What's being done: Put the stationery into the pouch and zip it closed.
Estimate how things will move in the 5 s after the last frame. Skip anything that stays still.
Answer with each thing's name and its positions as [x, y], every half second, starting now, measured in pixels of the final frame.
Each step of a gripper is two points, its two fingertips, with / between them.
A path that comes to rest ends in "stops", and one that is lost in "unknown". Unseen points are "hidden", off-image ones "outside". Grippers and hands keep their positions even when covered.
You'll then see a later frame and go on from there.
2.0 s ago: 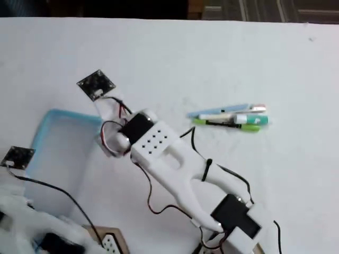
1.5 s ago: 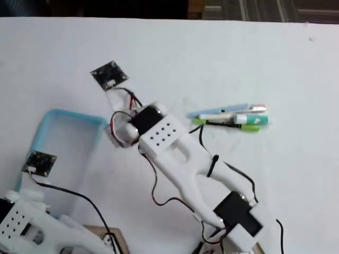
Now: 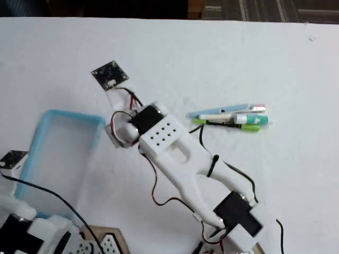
translucent blue zipper pouch: [60, 164] [63, 158] [73, 138] [85, 114] [86, 108] [87, 103] stops
left gripper: [35, 218]/[23, 207] [39, 211]/[28, 200] [53, 189]/[47, 173] [68, 165]/[68, 149] outside outside outside outside outside outside outside
right gripper: [123, 145]/[129, 139] [123, 146]/[129, 140] [129, 141]/[135, 135] [127, 143]/[134, 137] [103, 171]/[109, 162] [81, 194]/[87, 183] [69, 198]/[77, 183] [63, 198]/[72, 182] [66, 195]/[73, 182] [73, 175]/[80, 164] [77, 157]/[86, 148]

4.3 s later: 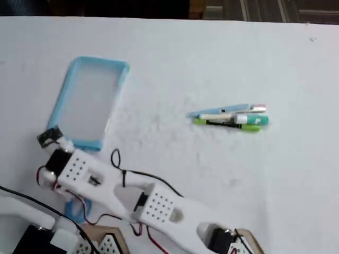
translucent blue zipper pouch: [87, 103] [87, 103] [87, 103] [87, 103] [96, 102] [111, 101] [111, 106] [91, 121] [110, 105] [137, 81] [136, 77]
left gripper: outside outside outside outside outside outside outside outside outside [22, 119]/[15, 101] [20, 111]/[14, 94]
right gripper: [70, 189]/[76, 179] [77, 152]/[86, 142] [77, 165]/[84, 157] [77, 178]/[82, 171] [85, 154]/[90, 148] [98, 108]/[104, 98] [95, 72]/[101, 62] [69, 55]/[74, 44] [91, 37]/[98, 27] [125, 18]/[134, 11] [133, 29]/[142, 23]

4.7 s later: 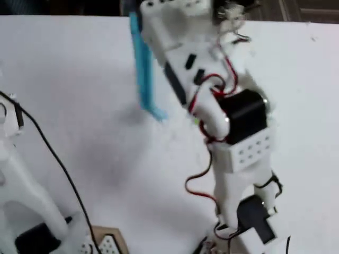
translucent blue zipper pouch: [148, 71] [127, 81] [106, 91] [90, 99] [97, 95] [101, 93] [98, 98] [98, 101] [104, 94] stops
left gripper: [22, 119]/[15, 101] [18, 106]/[13, 90] [15, 93]/[11, 80] [17, 76]/[15, 66] [46, 49]/[43, 39] [75, 30]/[73, 22] [90, 41]/[89, 33] [92, 44]/[90, 37] [81, 34]/[78, 27] [78, 35]/[75, 26] [90, 37]/[88, 29]
right gripper: [139, 11]/[148, 4] [129, 42]/[137, 35] [119, 73]/[126, 65] [112, 98]/[118, 90] [115, 99]/[121, 92] [117, 101]/[123, 94] [115, 100]/[122, 93] [119, 98]/[125, 91] [127, 97]/[133, 91] stops

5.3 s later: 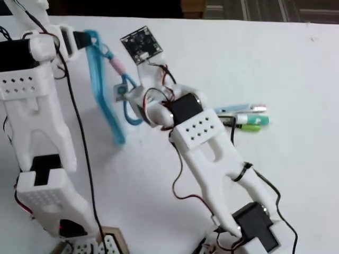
translucent blue zipper pouch: [106, 92] [105, 92] [102, 94] [100, 96] [99, 97] [98, 97] [98, 98] [98, 98] [97, 98] [99, 98] [103, 95]
left gripper: [92, 41]/[90, 33] [95, 42]/[93, 33] [88, 48]/[85, 40] [81, 54]/[77, 46] [81, 56]/[77, 48] [82, 57]/[79, 49] [84, 57]/[81, 50] [83, 57]/[80, 50] [82, 57]/[79, 50] [83, 57]/[80, 50] [90, 55]/[87, 48]
right gripper: [126, 97]/[132, 91] [125, 97]/[132, 90] [162, 111]/[173, 103] [199, 124]/[213, 116] [175, 117]/[197, 104] [135, 105]/[166, 86] [104, 92]/[141, 68] [104, 71]/[137, 50] [99, 43]/[130, 23] [107, 16]/[134, 5] [142, 3]/[175, 0]

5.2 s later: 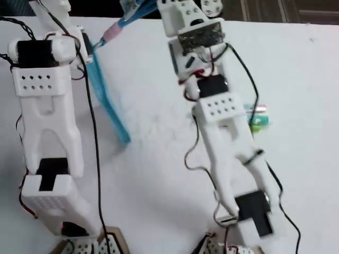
translucent blue zipper pouch: [106, 94] [115, 86] [109, 93] [105, 97] stops
left gripper: [94, 54]/[91, 47] [92, 55]/[89, 47] [89, 57]/[86, 50] [86, 59]/[86, 53] stops
right gripper: [162, 0]/[199, 0] [230, 0]/[254, 0] [233, 40]/[262, 31] [188, 159]/[241, 126] [180, 178]/[228, 150] [150, 187]/[199, 136] [76, 164]/[118, 126] [85, 112]/[123, 90] [93, 110]/[131, 84] [109, 124]/[149, 89] [119, 127]/[158, 94]

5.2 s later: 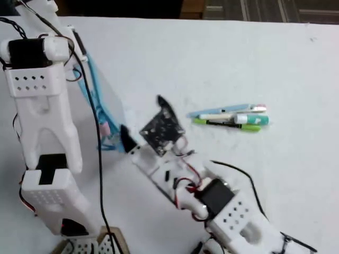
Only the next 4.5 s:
translucent blue zipper pouch: [103, 98] [103, 98] [110, 97] [118, 96] [125, 98] [130, 105] [135, 111] [136, 105] [129, 92] [101, 78]
left gripper: [86, 59]/[86, 53] [86, 59]/[86, 53] [88, 56]/[88, 49] [91, 52]/[91, 45] [96, 55]/[95, 47] [103, 67]/[101, 60] [110, 80]/[106, 73] [108, 84]/[105, 77] [96, 83]/[94, 76] [70, 83]/[66, 75]
right gripper: [121, 125]/[158, 96] [83, 117]/[118, 91] [99, 110]/[125, 90] [115, 102]/[131, 89] [128, 102]/[139, 94] [137, 113]/[146, 105] [145, 125]/[154, 117] [152, 128]/[166, 112] [164, 121]/[186, 98] [205, 104]/[232, 90]

